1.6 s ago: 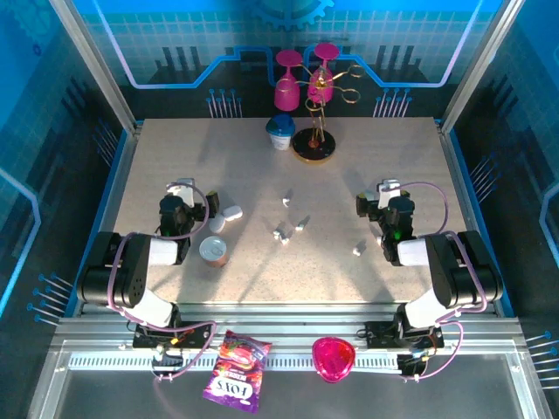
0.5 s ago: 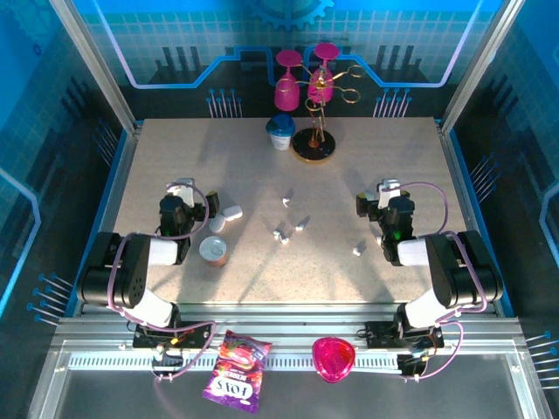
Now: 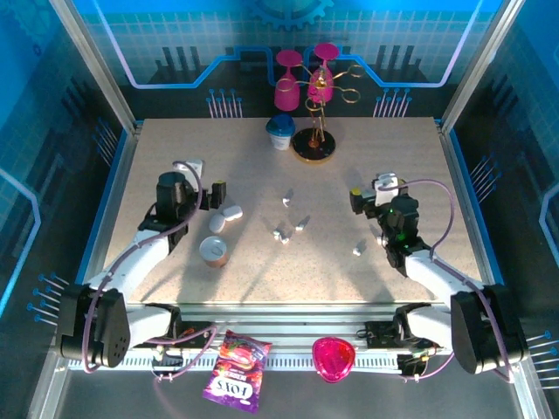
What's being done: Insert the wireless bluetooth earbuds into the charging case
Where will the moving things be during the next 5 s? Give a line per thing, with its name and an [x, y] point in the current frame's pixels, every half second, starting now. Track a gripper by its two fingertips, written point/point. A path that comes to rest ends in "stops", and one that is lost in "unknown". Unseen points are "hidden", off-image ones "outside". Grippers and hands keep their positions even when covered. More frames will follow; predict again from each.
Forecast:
white earbud charging case: [217, 223] hidden hidden hidden [224, 197] [252, 198] [277, 201] [291, 204] [293, 204] [302, 191] [307, 180]
robot's left gripper: [189, 178]/[220, 183] [205, 207]/[232, 218] [206, 226]/[225, 233] [211, 228]/[222, 232] [211, 216]/[221, 219] [245, 195]/[253, 202] [280, 205]/[284, 216] [287, 205]/[291, 217] [286, 200]/[292, 220] [281, 183]/[299, 213] [295, 174]/[307, 200]
robot's right gripper: [357, 188]/[389, 181] [301, 214]/[325, 192] [294, 218]/[317, 195] [293, 220]/[315, 198] [290, 215]/[314, 196] [302, 195]/[322, 193] [296, 193]/[310, 200] [292, 206]/[298, 209] [293, 206]/[296, 207] [308, 189]/[309, 192] [314, 178]/[312, 182]

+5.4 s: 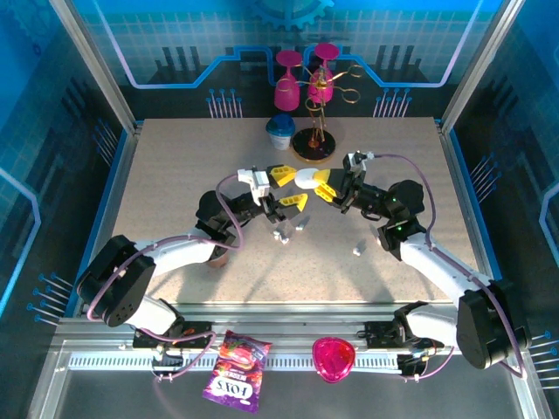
white earbud charging case: [307, 179] [305, 180] [303, 181] [303, 182] [302, 182] [295, 185] [293, 196] [292, 196] [293, 196] [293, 200] [292, 196]
robot's left gripper: [298, 172]/[306, 194] [302, 177]/[306, 192] [302, 177]/[307, 193] [303, 178]/[307, 191] [301, 180]/[305, 191] [294, 184]/[297, 193] [293, 194]/[294, 203] [292, 197]/[292, 206] [292, 197]/[292, 206] [292, 203]/[292, 214] [290, 198]/[291, 208]
robot's right gripper: [315, 177]/[313, 181] [312, 180]/[310, 184] [311, 180]/[309, 184] [310, 180]/[308, 184] [317, 176]/[312, 189] [323, 185]/[335, 176] [306, 206]/[319, 180] [301, 205]/[317, 180] [303, 201]/[319, 179] [308, 192]/[326, 172] [323, 183]/[344, 168]

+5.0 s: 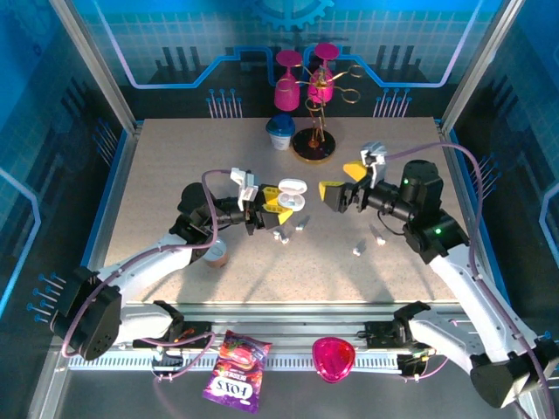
white wireless earbud: [381, 240] [381, 240] [381, 240] [381, 240] [381, 240] [380, 240] [373, 241] [352, 239] stops
robot's right gripper: [322, 183]/[343, 168] [349, 192]/[376, 192] [361, 220]/[384, 221] [359, 231]/[377, 231] [372, 236]/[383, 235] [376, 240]/[383, 239] [370, 237]/[375, 237] [347, 237]/[352, 237] [346, 231]/[356, 229] [347, 238]/[353, 235] [347, 239]/[352, 237]

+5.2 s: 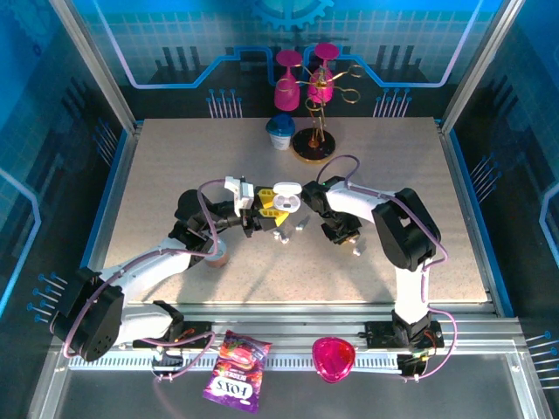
white wireless earbud: [352, 239] [352, 239] [352, 239] hidden hidden hidden [331, 217] [328, 216] [323, 215] [321, 210] [315, 207]
robot's right gripper: [348, 240]/[353, 237] [349, 239]/[354, 236] [349, 239]/[354, 236] [349, 239]/[354, 236] [351, 225]/[356, 225] [341, 216]/[344, 218] [334, 213]/[336, 215] [330, 213]/[332, 214] [325, 213]/[326, 214] [322, 205]/[325, 206] [318, 202]/[320, 204]

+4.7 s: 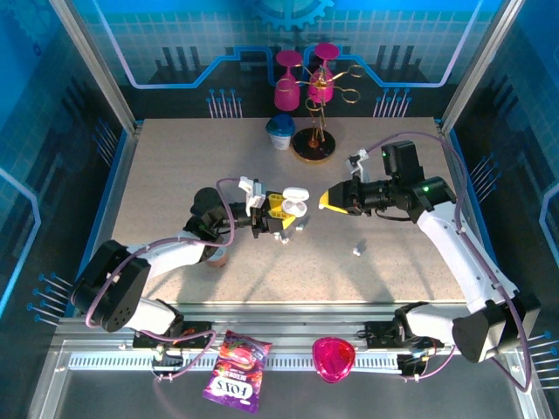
white wireless earbud: [321, 207] [311, 208] [300, 205] [301, 207] [300, 209] [290, 206] stops
robot's right gripper: [322, 202]/[324, 203] [312, 203]/[314, 204] [301, 200]/[303, 202] [303, 203]/[305, 204] [302, 203]/[304, 204] [291, 201]/[293, 202] stops

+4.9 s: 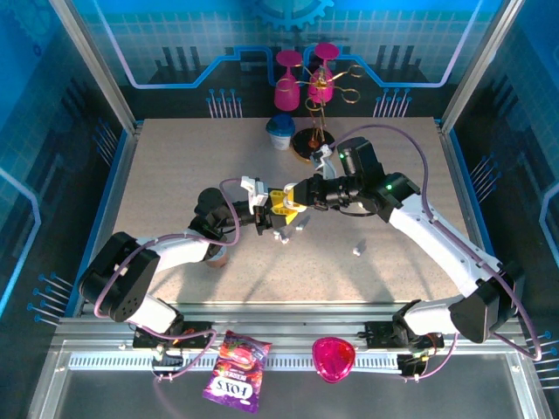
robot's right gripper: [290, 198]/[293, 200] [290, 198]/[293, 199] [289, 197]/[297, 199] [295, 196]/[306, 196] [333, 206]/[345, 204] [360, 246]/[373, 248] [356, 249]/[367, 249] [351, 244]/[357, 243] [352, 249]/[358, 247] stops

